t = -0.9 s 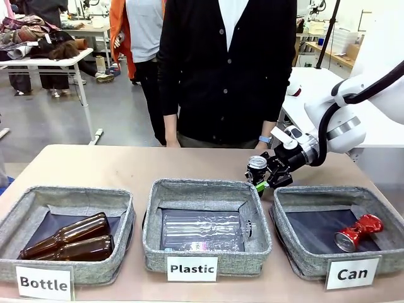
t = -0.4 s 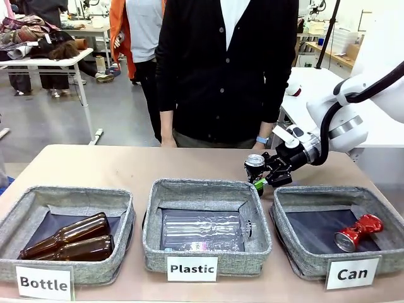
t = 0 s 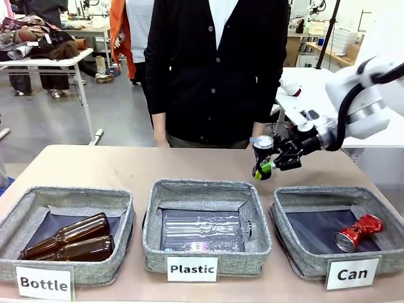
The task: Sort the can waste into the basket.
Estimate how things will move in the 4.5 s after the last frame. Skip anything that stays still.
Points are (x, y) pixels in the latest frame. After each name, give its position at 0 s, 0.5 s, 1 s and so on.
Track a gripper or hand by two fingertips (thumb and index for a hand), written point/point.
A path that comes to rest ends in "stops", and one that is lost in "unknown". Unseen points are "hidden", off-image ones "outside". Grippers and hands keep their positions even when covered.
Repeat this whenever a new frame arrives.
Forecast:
black patterned can: (263, 158) (296, 159) (351, 191) (339, 198) (327, 205) (317, 211) stops
crushed red can: (359, 232) (359, 232) (359, 232) (361, 235) (364, 237) stops
human hand on the left: (169, 156)/(164, 167) (161, 158)/(157, 169) stops
robot's right gripper: (256, 163)/(261, 171) (291, 159)/(295, 171) (354, 190)/(363, 202) (353, 192)/(368, 206) (348, 187)/(369, 207) (341, 184)/(362, 208) (310, 162)/(316, 173) (292, 143)/(287, 128) (291, 136)/(284, 114) (292, 138)/(285, 117)

